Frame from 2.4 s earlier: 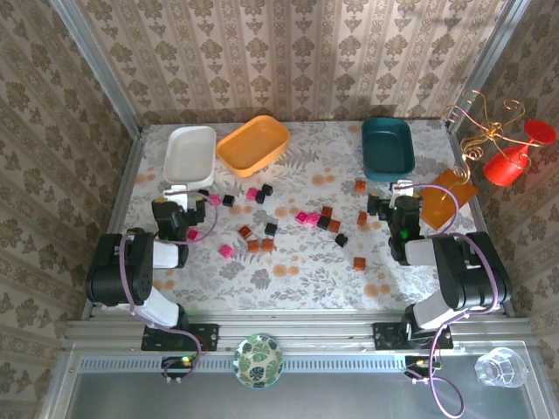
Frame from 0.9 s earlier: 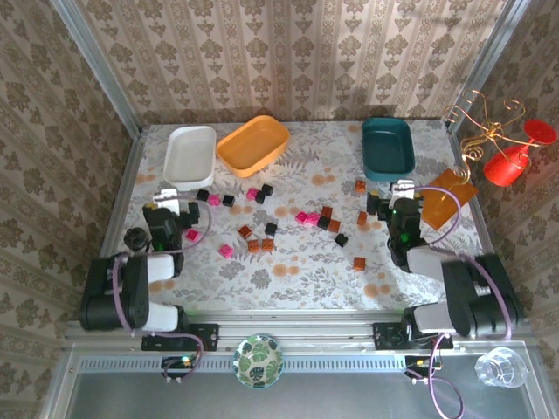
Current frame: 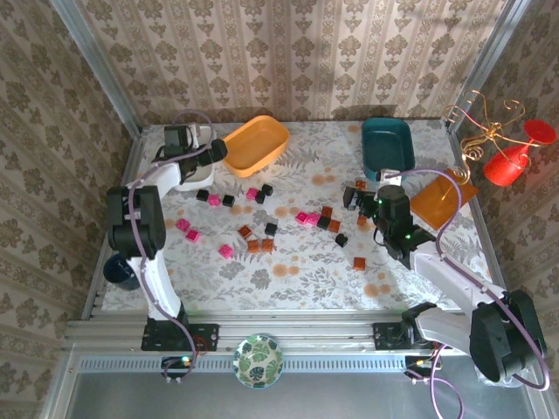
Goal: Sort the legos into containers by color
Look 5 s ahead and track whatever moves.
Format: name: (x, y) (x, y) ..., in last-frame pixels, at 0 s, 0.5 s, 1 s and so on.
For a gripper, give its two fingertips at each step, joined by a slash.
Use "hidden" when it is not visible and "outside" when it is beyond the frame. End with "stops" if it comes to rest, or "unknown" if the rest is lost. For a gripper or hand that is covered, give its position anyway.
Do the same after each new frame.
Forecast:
white container: (190, 157) (212, 157) (230, 157) (237, 155) (239, 155) (251, 152) stops
orange container: (252, 146) (271, 146) (287, 146) (293, 146) (293, 146) (302, 145) stops
teal container: (388, 149) (388, 149) (388, 149) (388, 149) (388, 149) (370, 151) (357, 147) stops
robot's left gripper: (199, 157)/(223, 148) (223, 150)/(245, 145) (257, 155)/(277, 153) (216, 147)/(241, 143) (207, 167)/(227, 161) (228, 162)/(245, 156) (232, 169)/(250, 162) (216, 163)/(238, 157) (191, 200)/(215, 193) (170, 225)/(193, 215) (179, 231)/(196, 222)
robot's right gripper: (352, 188)/(382, 192) (352, 192)/(382, 196) (335, 171)/(365, 174) (345, 149)/(371, 156) (343, 150)/(368, 156) (323, 151)/(345, 155) (310, 150)/(332, 152) (319, 150)/(344, 149) (296, 194)/(322, 184) (300, 218)/(326, 208) (300, 214)/(327, 204)

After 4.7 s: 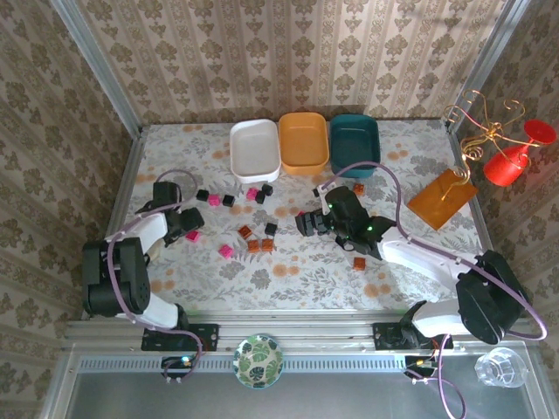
robot's left gripper: (176, 232)/(197, 222) (179, 231)/(193, 224) (181, 225)/(194, 220) (199, 195)/(208, 193) (233, 140)/(241, 139) (230, 145)/(250, 145) (189, 200)/(210, 198) (192, 207)/(208, 205) (192, 200)/(209, 197) (198, 195)/(208, 193) (215, 165)/(225, 165)

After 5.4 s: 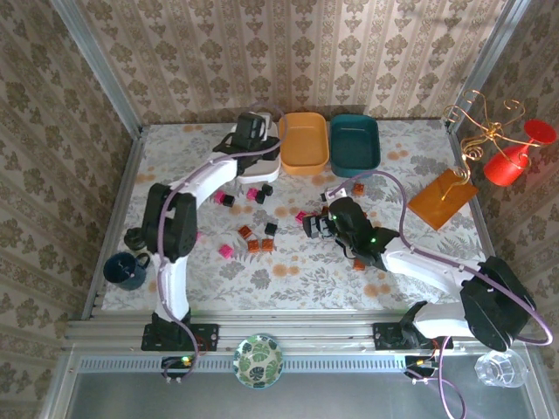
pink lego: (218, 196) hidden (218, 196) hidden (218, 197) (218, 197) (217, 197) hidden (248, 155) stops
robot's left gripper: (266, 144)/(275, 144) (285, 127)/(300, 128) (241, 161)/(262, 164) (206, 196)/(222, 194) (211, 193)/(224, 192) (211, 196)/(225, 194) (214, 196)/(222, 195) (232, 159)/(239, 159) (243, 144)/(256, 144) (219, 175)/(240, 176) (223, 200)/(241, 202)
robot's right gripper: (308, 217)/(336, 208) (309, 215)/(338, 207) (306, 216)/(333, 207) (280, 236)/(302, 218) (278, 237)/(299, 219) (278, 238)/(299, 219) (279, 237)/(301, 219) (286, 230)/(311, 214) (297, 222)/(324, 208) (294, 224)/(322, 210) (292, 226)/(319, 211)

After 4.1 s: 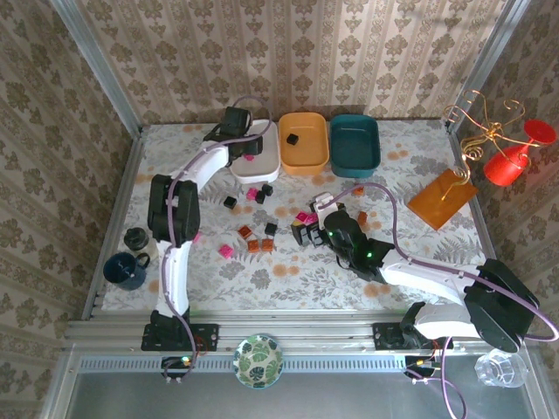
black lego: (230, 203) hidden hidden hidden hidden hidden (297, 150) stops
robot's left gripper: (240, 143)/(257, 143) (218, 185)/(239, 186) (224, 201)/(240, 203) (226, 200)/(235, 201) (262, 165)/(270, 166) (290, 144)/(300, 145) (286, 142)/(302, 144) (255, 186)/(274, 189) (254, 210)/(273, 214) (258, 215)/(276, 222) (256, 216)/(275, 222)
robot's right gripper: (297, 221)/(325, 208) (293, 226)/(320, 211) (292, 227)/(319, 211) (292, 227)/(319, 212) (308, 215)/(339, 205) (323, 210)/(355, 205) (323, 210)/(355, 205) (327, 206)/(356, 205) (317, 204)/(341, 204) (321, 205)/(338, 206) (324, 209)/(335, 210)

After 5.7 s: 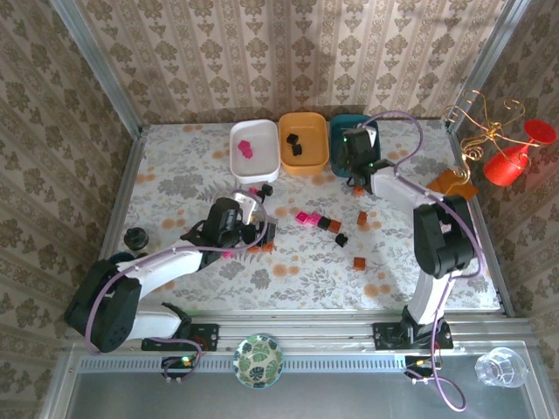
brown lego: (358, 189) hidden hidden hidden hidden hidden hidden hidden hidden (364, 143) (364, 143)
robot's left gripper: (253, 218)/(273, 225) (260, 212)/(279, 223) (264, 213)/(284, 224) (268, 213)/(287, 225) (266, 210)/(286, 222) (263, 209)/(284, 221) (265, 208)/(285, 220) (279, 198)/(299, 209) (282, 206)/(301, 219) (293, 213)/(308, 228) (292, 213)/(308, 229)
robot's right gripper: (346, 154)/(355, 156) (343, 133)/(359, 138) (347, 184)/(369, 187) (352, 191)/(369, 195) (353, 184)/(365, 187) (354, 187)/(364, 190) (354, 162)/(363, 165) (354, 135)/(366, 139) (347, 163)/(368, 166) (353, 213)/(373, 216) (357, 212)/(365, 213)

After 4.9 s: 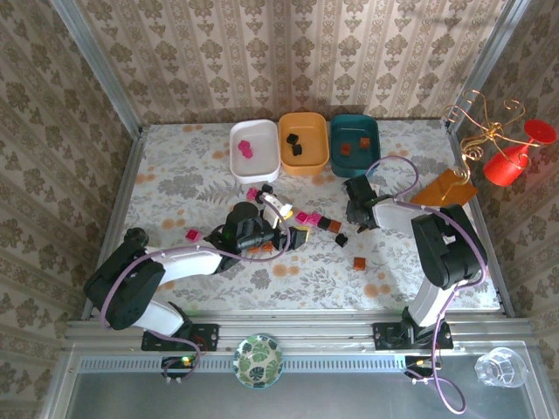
black lego: (341, 239) (341, 239) (341, 239) (341, 239) (341, 239) hidden hidden hidden hidden (307, 161) (307, 161)
robot's left gripper: (293, 213)/(309, 229) (289, 212)/(306, 227) (286, 212)/(304, 226) (285, 212)/(303, 226) (273, 207)/(291, 217) (273, 207)/(291, 216) (268, 204)/(287, 213) (248, 200)/(270, 206) (245, 199)/(267, 205) (247, 202)/(269, 208) (251, 205)/(272, 210)
robot's right gripper: (357, 214)/(366, 215) (351, 169)/(358, 171) (355, 133)/(366, 137) (344, 164)/(363, 168) (333, 227)/(355, 226) (329, 236)/(349, 233) (330, 240)/(338, 238) (313, 196)/(320, 196) (307, 144)/(318, 148) (316, 165)/(334, 168) (343, 234)/(365, 233)

